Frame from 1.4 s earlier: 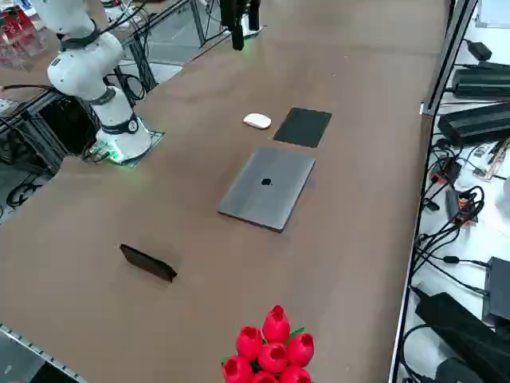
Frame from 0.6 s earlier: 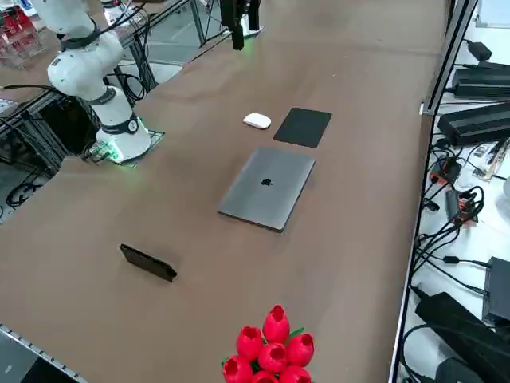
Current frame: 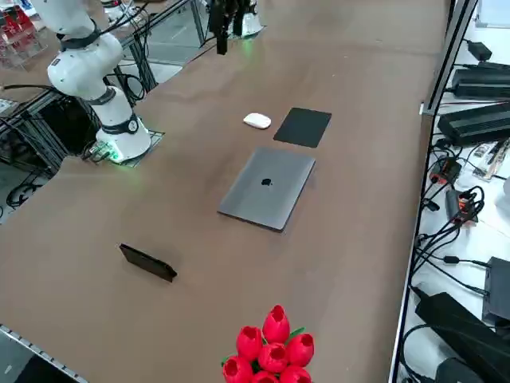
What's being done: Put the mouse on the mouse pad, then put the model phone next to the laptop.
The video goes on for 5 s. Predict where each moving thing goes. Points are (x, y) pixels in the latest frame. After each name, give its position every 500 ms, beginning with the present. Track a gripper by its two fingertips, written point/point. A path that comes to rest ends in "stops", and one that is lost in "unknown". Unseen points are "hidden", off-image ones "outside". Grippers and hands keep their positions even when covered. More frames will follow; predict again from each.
white computer mouse: (257, 120) (257, 120) (257, 120) (257, 120) (257, 120) (257, 120) (257, 120) (257, 120) (262, 117) (268, 112) (275, 107)
gripper: (222, 52)/(239, 34) (226, 80)/(238, 61) (250, 102)/(262, 86) (252, 112)/(266, 99) (248, 119)/(263, 107) (249, 121)/(264, 109) (249, 126)/(264, 114) (252, 126)/(267, 115) (251, 128)/(265, 117) (254, 127)/(266, 117) (266, 117)/(276, 105)

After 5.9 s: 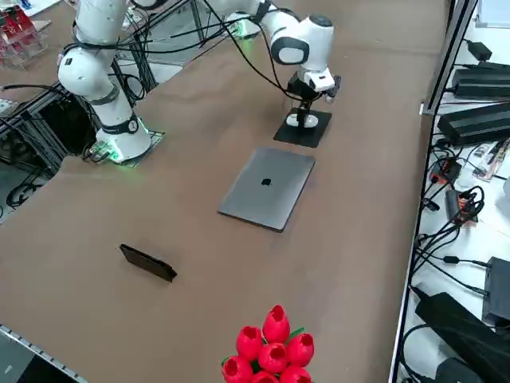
gripper: (301, 129)/(306, 117) (306, 129)/(311, 117) (308, 127)/(314, 113) (301, 106)/(311, 91) (250, 122)/(271, 107) (192, 197)/(215, 174) (131, 260)/(156, 231) (126, 270)/(150, 243) (128, 271)/(150, 245) (136, 269)/(150, 251) (142, 264)/(146, 260)

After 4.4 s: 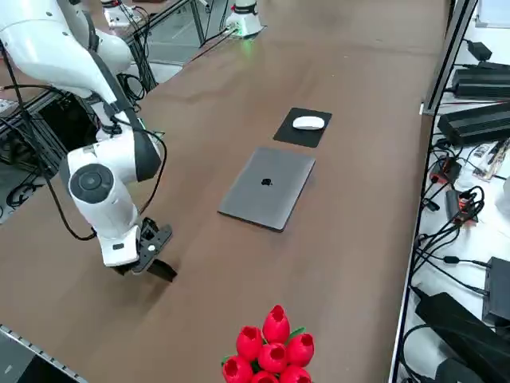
dark green model phone: (148, 263) (149, 261) (161, 251) (209, 215) (223, 212) (225, 220) (227, 227) (227, 235) stops
gripper: (133, 270)/(151, 248) (141, 264)/(145, 260) (147, 255)/(150, 250) (204, 215)/(206, 209) (221, 221)/(222, 216) (222, 226)/(224, 220) (222, 226)/(223, 221) (222, 226)/(224, 221) (223, 226)/(224, 221) (221, 230)/(223, 221) (208, 249)/(217, 219)

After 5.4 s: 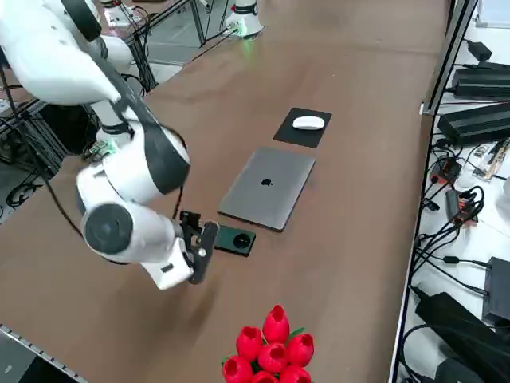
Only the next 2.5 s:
gripper: (188, 264)/(200, 230) (213, 222)/(226, 187) (254, 144)/(268, 115) (261, 77)/(275, 56) (246, 61)/(262, 44) (231, 66)/(247, 49)

